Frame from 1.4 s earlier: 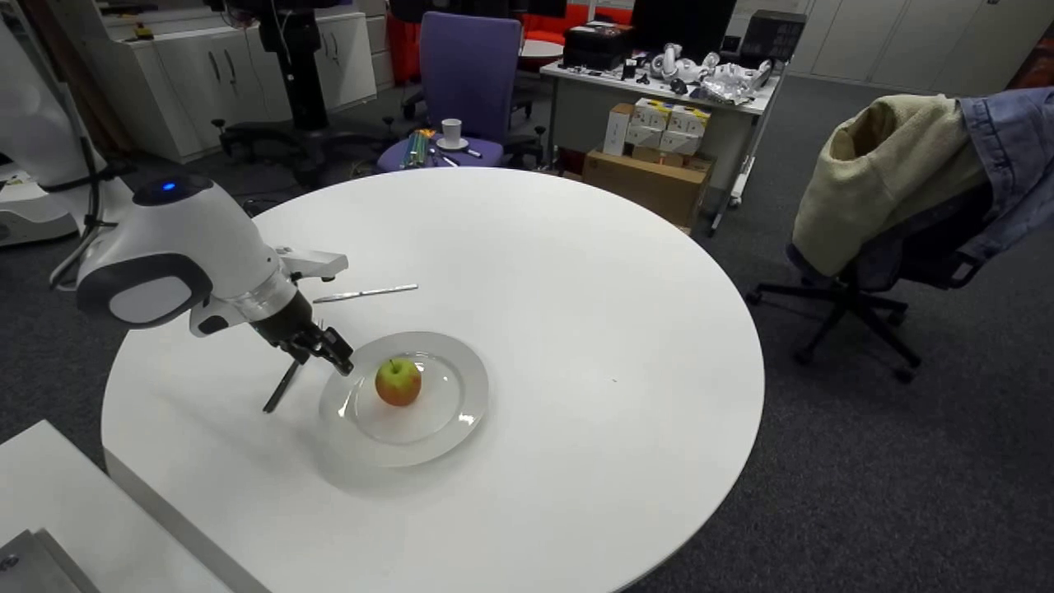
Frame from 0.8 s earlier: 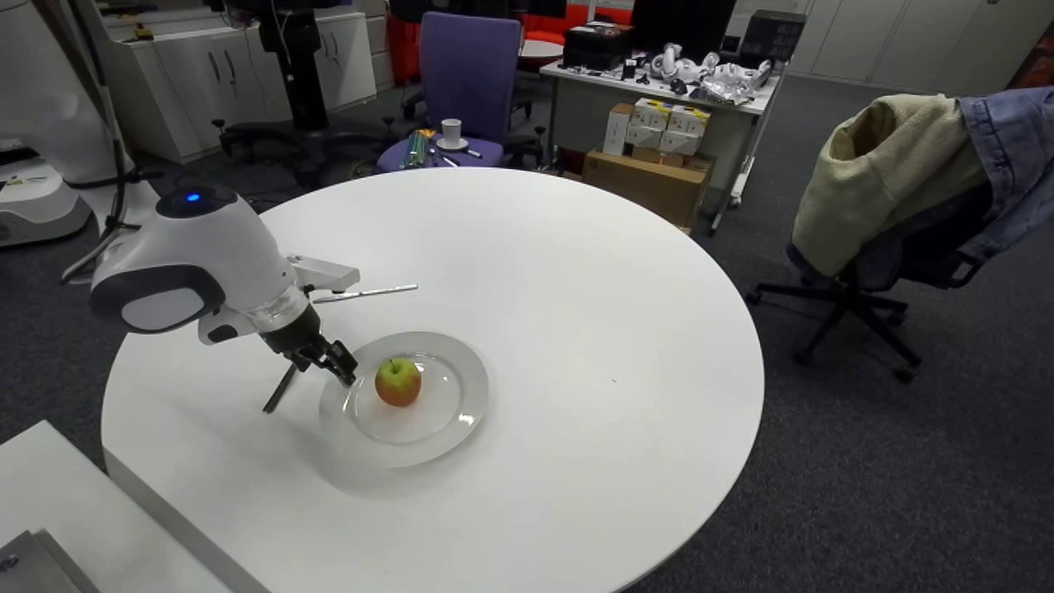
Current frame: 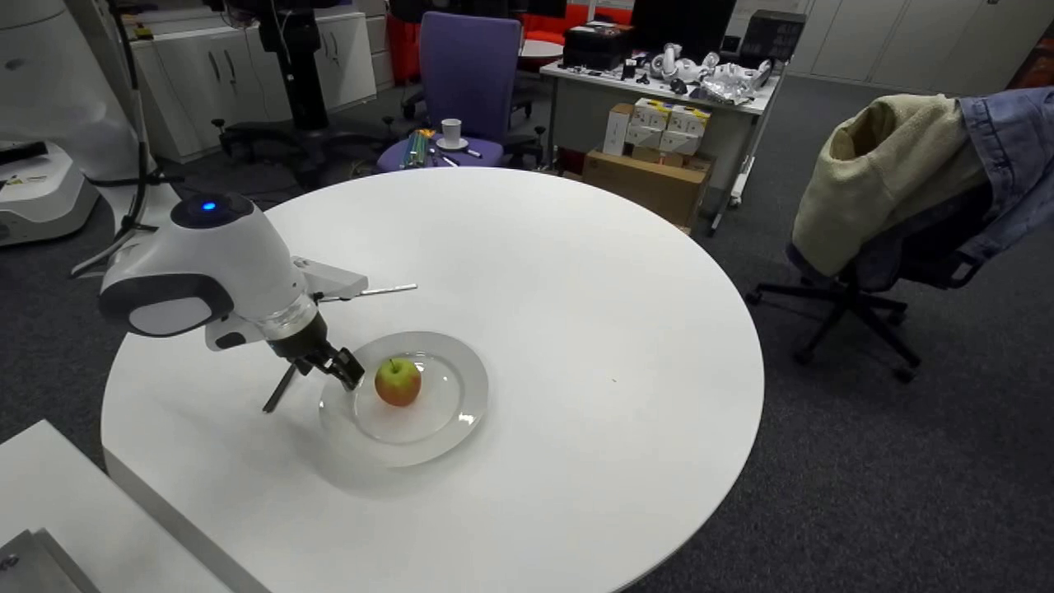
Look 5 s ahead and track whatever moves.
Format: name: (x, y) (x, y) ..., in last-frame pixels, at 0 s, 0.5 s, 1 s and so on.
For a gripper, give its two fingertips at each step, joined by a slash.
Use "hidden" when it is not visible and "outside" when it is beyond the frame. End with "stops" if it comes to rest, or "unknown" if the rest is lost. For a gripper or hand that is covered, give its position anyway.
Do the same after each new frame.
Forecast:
white plate: (403, 399) (396, 397) (388, 395) (386, 394) stops
green and red apple: (399, 381) (390, 379) (382, 377) (380, 375) stops
gripper: (310, 373)/(353, 388) (309, 371)/(353, 386) (301, 369)/(345, 382) (300, 368)/(345, 379) (305, 369)/(344, 378) (301, 368)/(346, 378) (310, 370)/(342, 377) (303, 365)/(348, 375) (305, 361)/(350, 369) (310, 354)/(355, 359) (303, 314)/(349, 317)

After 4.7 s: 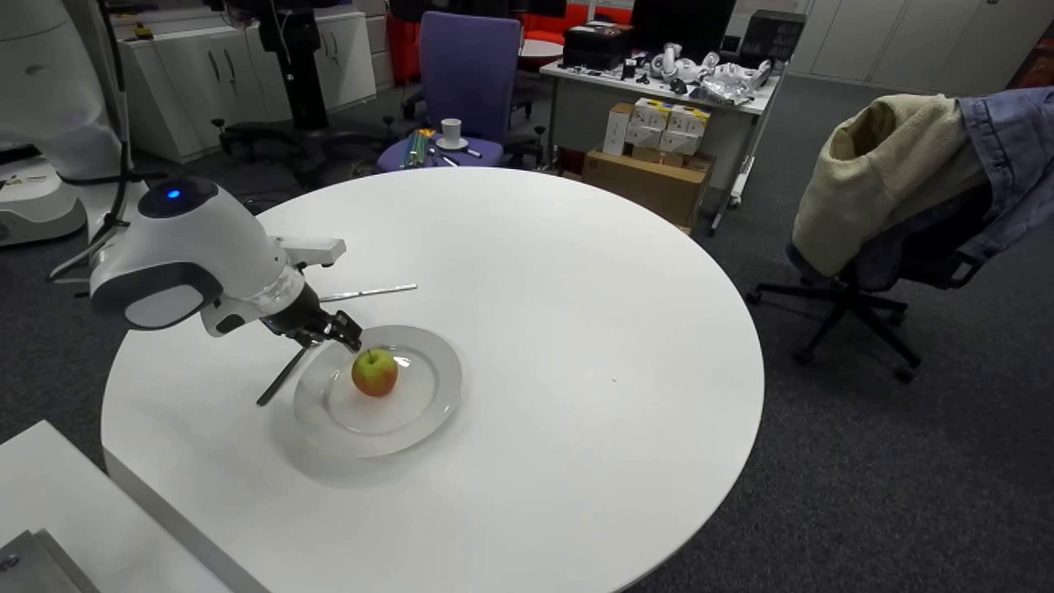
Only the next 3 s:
gripper: (311, 345)/(356, 349) (288, 302)/(336, 304) (232, 333)/(288, 342) (246, 389)/(306, 388) (296, 390)/(354, 383) (296, 352)/(350, 341) (280, 325)/(333, 314)

